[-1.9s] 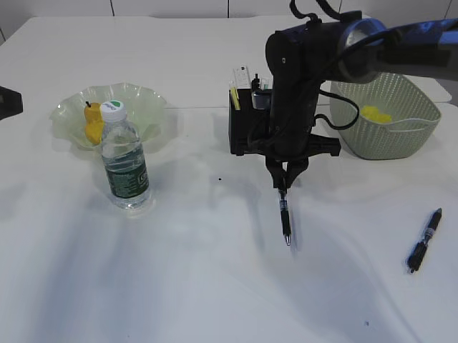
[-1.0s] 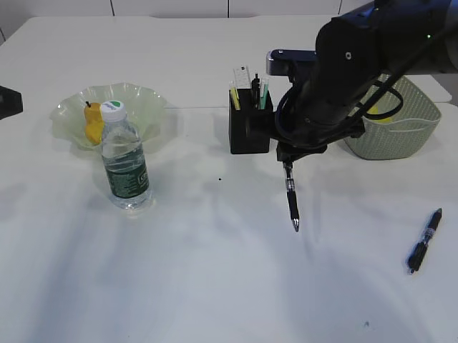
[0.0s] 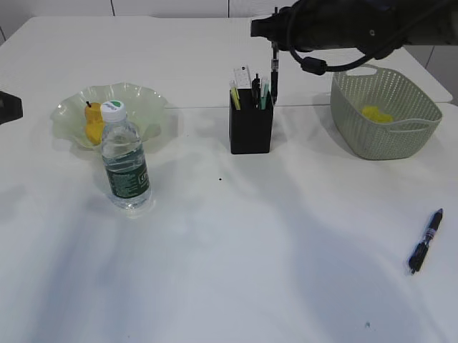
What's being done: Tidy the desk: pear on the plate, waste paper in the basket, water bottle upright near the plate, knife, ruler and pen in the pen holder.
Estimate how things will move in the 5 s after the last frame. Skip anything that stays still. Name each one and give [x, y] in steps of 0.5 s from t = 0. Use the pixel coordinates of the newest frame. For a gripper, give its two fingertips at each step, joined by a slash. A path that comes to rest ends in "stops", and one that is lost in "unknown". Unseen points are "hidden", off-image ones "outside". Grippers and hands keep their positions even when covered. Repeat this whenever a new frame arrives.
black pen: [275, 57] [259, 63] [246, 73] [244, 96] [243, 112] stops
robot's left gripper: outside/[18, 106] outside/[18, 106] outside/[17, 107] outside/[17, 107] outside/[17, 107] outside/[17, 107] outside/[17, 107] outside/[17, 111] outside/[18, 116] stops
robot's right gripper: [271, 33]/[277, 33] [249, 33]/[255, 32] [240, 47]/[245, 46] [238, 71]/[243, 70] [234, 72]/[247, 70] [268, 35]/[284, 34] [312, 58]/[330, 53] [336, 138]/[354, 133] [376, 200]/[395, 198] [422, 206]/[446, 208] [438, 211]/outside

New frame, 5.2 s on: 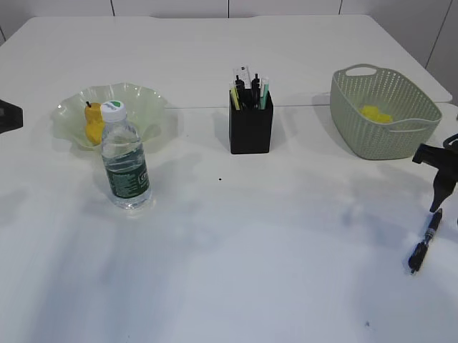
black pen: [425, 241] [425, 241] [425, 241] [425, 241] [425, 241] [425, 241] [426, 242] [427, 235] [429, 222] [369, 209] [310, 202]
robot's left gripper: outside/[18, 116] outside/[18, 116] outside/[18, 113] outside/[18, 111] outside/[22, 117] outside/[22, 116] outside/[22, 115] outside/[22, 114] outside/[22, 113] outside/[21, 120] outside/[9, 114]
robot's right gripper: [435, 211]/outside [430, 219]/[453, 229] [428, 219]/[450, 229] [421, 217]/[443, 227] [422, 216]/[444, 226] [422, 224]/[444, 234] [430, 228]/[436, 231] [419, 228]/[424, 230] [429, 207]/[435, 209] [376, 185]/[381, 188] [305, 182]/[310, 184]

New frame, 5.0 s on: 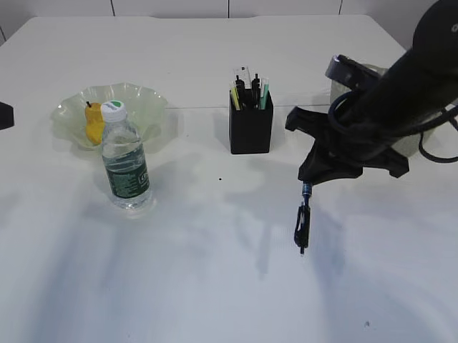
black pen: [306, 202] [284, 156] [255, 124] [230, 96] [228, 89] [226, 80] [224, 74] [222, 72] [216, 65] [202, 41] [195, 20]
robot's left gripper: outside/[9, 115] [10, 120]/[46, 120] [11, 120]/[47, 120] [10, 113]/[47, 114] [61, 91]/[96, 103] [80, 121]/[113, 131] [124, 128]/[153, 151] [156, 144]/[181, 167] [164, 115]/[194, 142] [174, 64]/[211, 96] [168, 48]/[207, 79]
robot's right gripper: [303, 179]/[308, 181] [284, 127]/[288, 130] [260, 101]/[264, 106] [240, 69]/[244, 75] [238, 63]/[242, 69] [236, 55]/[240, 61] [236, 53]/[240, 60] [234, 49]/[238, 56] [228, 48]/[231, 55] [221, 28]/[223, 36] [218, 2]/[219, 11]

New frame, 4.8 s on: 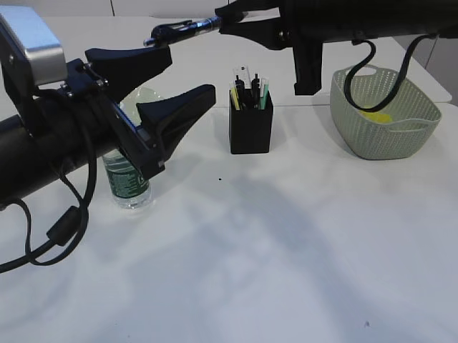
black pen: [197, 27] [194, 12] [192, 5] [192, 4] [192, 3] [192, 1] [192, 1] [193, 0] [192, 9] [188, 26] [185, 42]
robot's left gripper: [174, 59]/[211, 91] [160, 7]/[202, 36] outside/[193, 14] outside/[202, 7] outside/[194, 1] outside outside outside outside outside [177, 21]/[182, 23]
robot's right gripper: [219, 16]/[220, 25] [218, 1]/[219, 10] [218, 1]/[219, 9] [218, 0]/[219, 9] outside/[219, 9] outside/[219, 8] outside/[219, 12] outside/[222, 14] outside/[267, 30] [305, 59]/[336, 71] [401, 133]/[440, 121]

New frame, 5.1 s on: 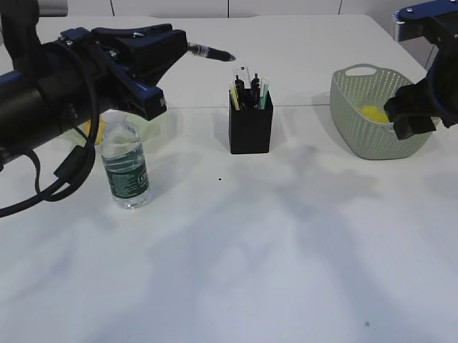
black pen: [185, 46] [190, 36] [209, 35] [234, 47] [239, 55] [246, 67] [250, 85] [250, 101] [250, 107] hidden hidden
robot's left gripper: [178, 35]/[183, 37] [182, 9]/[188, 11] [210, 14]/[215, 16] [243, 36]/[248, 38] [242, 52]/[247, 53] [250, 46]/[255, 47] [255, 57]/[259, 59] [252, 82]/[256, 84] [256, 87]/[260, 89] [257, 85]/[263, 87] [256, 76]/[266, 80]

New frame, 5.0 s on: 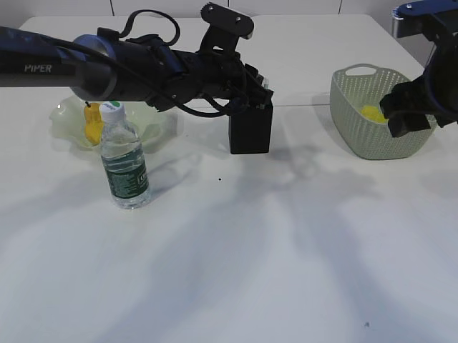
robot's left gripper: [256, 75]/[267, 80] [254, 73]/[270, 80] [247, 54]/[264, 60] [245, 36]/[263, 42] [205, 35]/[224, 38] [150, 39]/[171, 40] [31, 56]/[63, 55] outside outside outside outside
robot's right gripper: [396, 131]/[436, 121] [396, 131]/[436, 121] [396, 131]/[435, 120] [397, 130]/[437, 119] [397, 130]/[437, 119] [399, 132]/[438, 120] [400, 135]/[439, 122] [413, 135]/[453, 129] [445, 178]/outside outside outside

